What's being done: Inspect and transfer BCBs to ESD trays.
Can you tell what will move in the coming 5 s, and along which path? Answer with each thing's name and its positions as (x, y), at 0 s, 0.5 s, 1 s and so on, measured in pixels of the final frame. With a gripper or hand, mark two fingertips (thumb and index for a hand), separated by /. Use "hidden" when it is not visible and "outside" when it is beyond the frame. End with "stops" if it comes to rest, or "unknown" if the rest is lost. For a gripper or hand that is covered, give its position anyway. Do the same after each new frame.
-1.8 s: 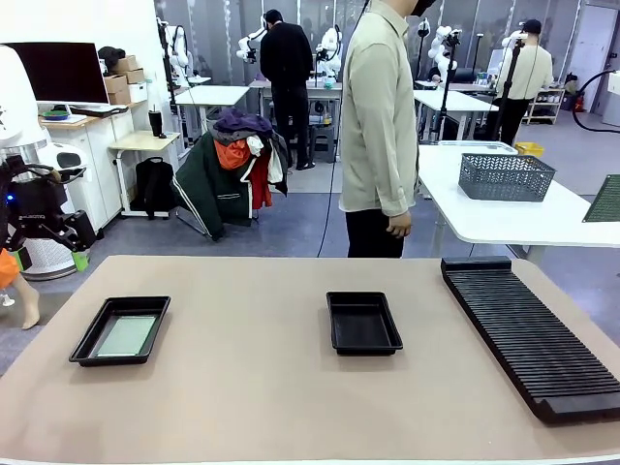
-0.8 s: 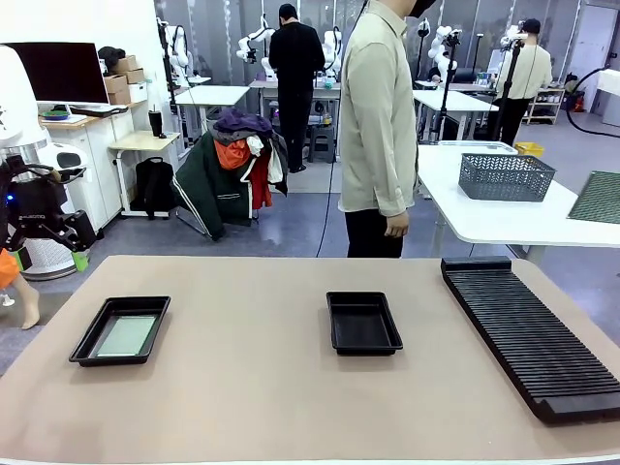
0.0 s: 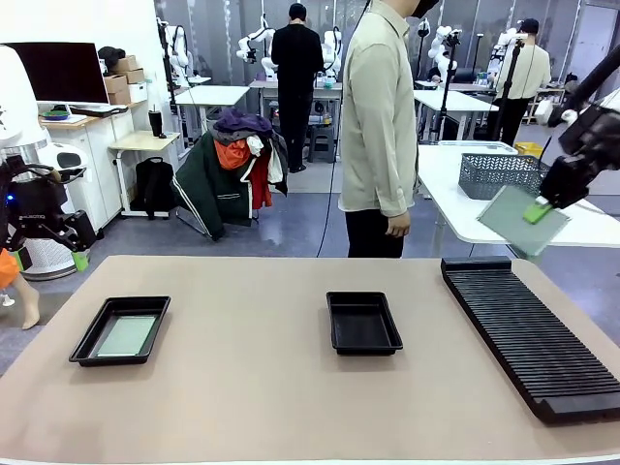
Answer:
green circuit board: (523, 220) (444, 249) (387, 274) (367, 292) (361, 301) (356, 311) (353, 313) (353, 315) (354, 317) (356, 320) (359, 327)
robot's right gripper: (519, 224)/(519, 224) (437, 255)/(437, 254) (380, 278)/(380, 277) (368, 299)/(367, 298) (363, 309)/(362, 308) (357, 314)/(356, 313) (353, 316)/(352, 315) (353, 316)/(352, 316) (354, 317)/(352, 315) (364, 323)/(352, 313) (383, 315)/(353, 300)

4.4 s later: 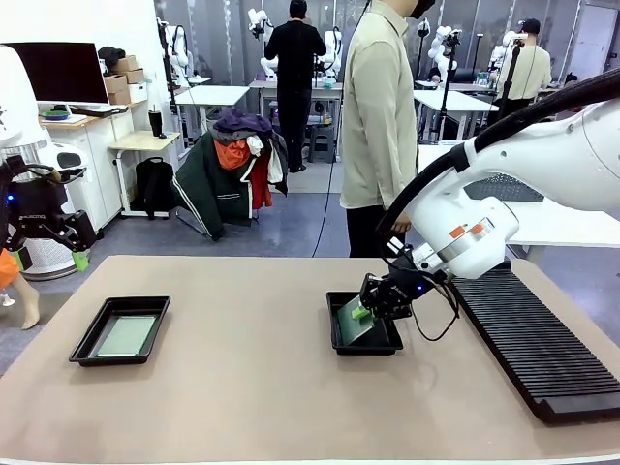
human hand: (409, 227)/(402, 232) (407, 220)/(401, 226) (405, 217)/(398, 222) (403, 216)/(396, 221) (403, 215)/(396, 220) (404, 214)/(397, 219) (404, 214)/(398, 219) (405, 214)/(398, 219) (403, 215)/(396, 221) (405, 219)/(399, 224) (410, 223)/(403, 228)
robot's left gripper: (80, 270)/(30, 269) (80, 270)/(30, 269) (80, 270)/(30, 269) (80, 270)/(30, 269) (80, 270)/(30, 269) (80, 270)/(30, 269) (80, 270)/(30, 269) (80, 270)/(30, 269) (99, 251)/(48, 250) (187, 231)/(135, 233) (273, 239)/(222, 243)
robot's right gripper: (362, 322)/(352, 315) (377, 317)/(351, 303) (407, 298)/(369, 289) (422, 284)/(380, 278) (421, 284)/(380, 277) (421, 284)/(380, 277) (421, 284)/(380, 277) (421, 284)/(380, 277) (429, 282)/(390, 267) (467, 285)/(431, 262) (486, 290)/(459, 266)

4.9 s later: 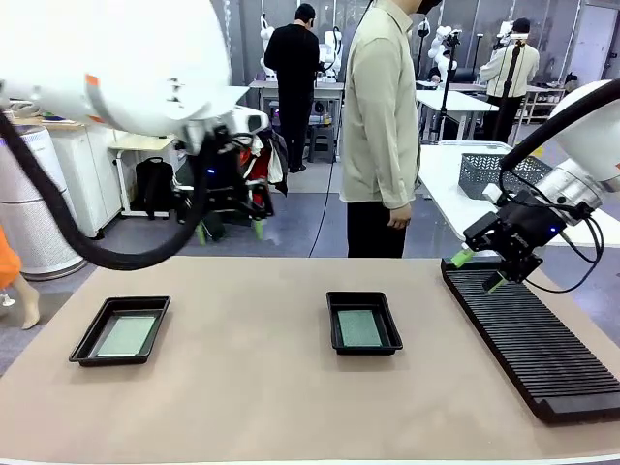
robot's left gripper: (259, 235)/(207, 239) (315, 260)/(267, 262) (337, 276)/(293, 278) (348, 298)/(306, 298) (352, 311)/(312, 309) (350, 317)/(312, 315) (345, 318)/(315, 316) (341, 318)/(319, 317) (337, 317)/(324, 317) (332, 318)/(329, 317) (331, 318)/(330, 318)

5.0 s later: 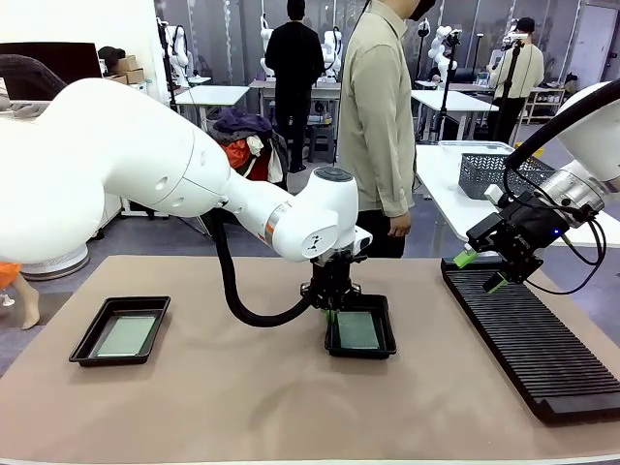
green circuit board: (357, 330) (350, 327) (343, 324) (335, 321) (287, 323) (239, 326) (213, 327) (210, 335) stops
black plastic tray: (359, 326) (351, 323) (343, 319) (335, 316) (285, 318) (235, 320) (208, 321) (205, 329) stops
human hand: (409, 230)/(402, 235) (408, 230)/(402, 236) (408, 230)/(401, 236) (408, 231)/(401, 236) (409, 231)/(402, 236) (409, 231)/(403, 236) (411, 230)/(404, 236) (413, 227)/(407, 233) (415, 218)/(408, 224) (406, 214)/(400, 220) (404, 212)/(397, 218)
robot's left gripper: (331, 318)/(330, 318) (330, 314)/(329, 314) (326, 309)/(325, 309) (305, 308)/(304, 308) (258, 308)/(257, 309) (205, 312)/(204, 313) (184, 313)/(183, 313) (182, 322)/(181, 322) (187, 324)/(175, 326) (194, 316)/(164, 319) (188, 301)/(144, 302)

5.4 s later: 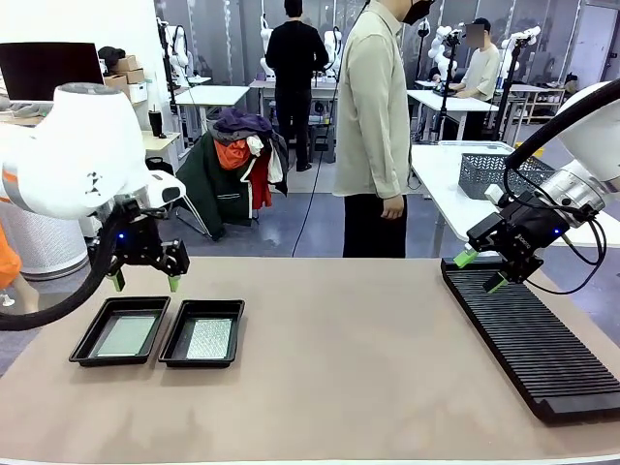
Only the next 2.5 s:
robot's left gripper: (172, 289)/(123, 287) (162, 278)/(110, 277) (161, 273)/(108, 271) stops

